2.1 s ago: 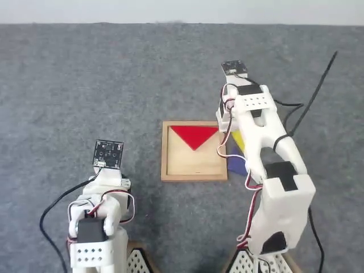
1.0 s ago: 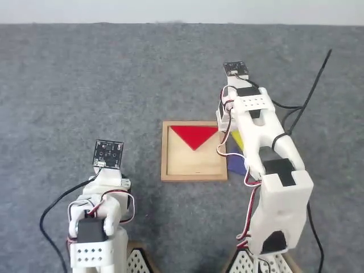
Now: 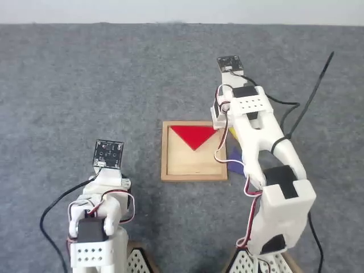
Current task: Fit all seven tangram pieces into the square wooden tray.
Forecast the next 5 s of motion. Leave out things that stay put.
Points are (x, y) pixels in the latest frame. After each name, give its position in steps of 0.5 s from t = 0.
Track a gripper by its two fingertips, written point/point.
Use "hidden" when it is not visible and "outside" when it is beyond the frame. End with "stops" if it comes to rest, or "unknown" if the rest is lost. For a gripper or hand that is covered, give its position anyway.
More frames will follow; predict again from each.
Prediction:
yellow triangle: (242, 131) (244, 134) (245, 135) (246, 137) (244, 134) (241, 129) (241, 129) (241, 130) (232, 141) (225, 150) (223, 150)
right gripper: (231, 126)/(245, 125) (234, 129)/(247, 127) (235, 131)/(248, 129) (236, 132)/(249, 131) (234, 129)/(247, 127) (231, 124)/(244, 123) (231, 124)/(244, 122) (231, 125)/(245, 123) (223, 135)/(237, 132) (220, 143)/(234, 139) (236, 141)/(248, 139)

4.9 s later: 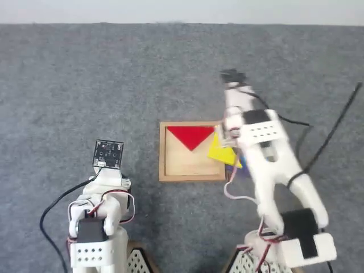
yellow triangle: (223, 150) (223, 150) (207, 154) (197, 156) (197, 156) (198, 155) (198, 154) stops
square wooden tray: (192, 151) (192, 151) (187, 151) (181, 151) stops
right gripper: (235, 141)/(247, 139) (242, 142)/(251, 140) (228, 150)/(236, 148) (219, 155)/(226, 153) (214, 156)/(222, 153) (212, 154)/(220, 151) (212, 150)/(219, 147) (211, 146)/(219, 144) (221, 143)/(232, 139) (233, 139)/(249, 135) (233, 132)/(247, 129)

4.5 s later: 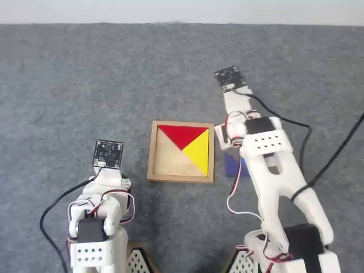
orange parallelogram: hidden hidden hidden (236, 118) (271, 120) (295, 151) hidden hidden (317, 169) hidden hidden
right gripper: (233, 139)/(249, 135) (233, 132)/(247, 129) (232, 125)/(245, 122) (231, 118)/(243, 116) (266, 118)/(277, 119) (296, 152)/(307, 154) (314, 169)/(325, 173) (315, 168)/(326, 171) (308, 165)/(319, 167) (299, 167)/(311, 168) (303, 169)/(315, 171)

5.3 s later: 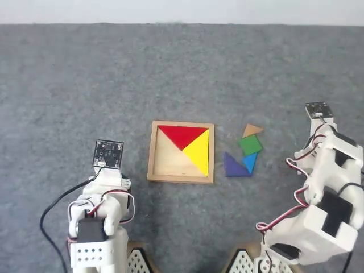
right gripper: (307, 170)/(318, 172) (302, 173)/(314, 175) (304, 176)/(316, 178) (309, 179)/(321, 181) (303, 175)/(316, 177) (299, 171)/(312, 172) (316, 171)/(328, 173) (324, 174)/(336, 178) (322, 179)/(334, 184) (321, 172)/(334, 177) (321, 165)/(333, 171)

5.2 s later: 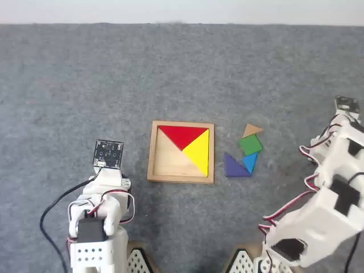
orange parallelogram: hidden hidden (332, 158) hidden hidden (360, 174) (360, 174) (360, 174) (360, 174) (330, 156) (290, 139)
right gripper: (321, 163)/(333, 168) (327, 159)/(339, 165) (330, 154)/(341, 159) (335, 155)/(347, 161) (343, 160)/(353, 168) (350, 166)/(360, 174) (353, 168)/(363, 176) (354, 168)/(362, 176) (354, 169)/(363, 176) (326, 151)/(336, 156) (287, 134)/(298, 137)

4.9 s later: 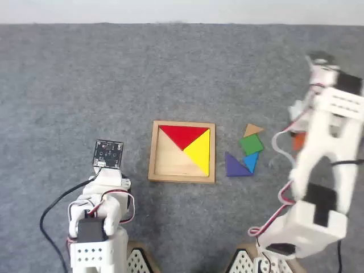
orange parallelogram: (301, 138) (248, 143) (196, 147) (185, 150) hidden hidden (301, 177) (302, 185) hidden hidden hidden
right gripper: (298, 133)/(309, 136) (244, 139)/(255, 139) (190, 145)/(201, 141) (178, 149)/(188, 143) (185, 158)/(193, 150) (230, 166)/(239, 161) (285, 172)/(296, 172) (300, 182)/(311, 184) (289, 187)/(302, 187) stops

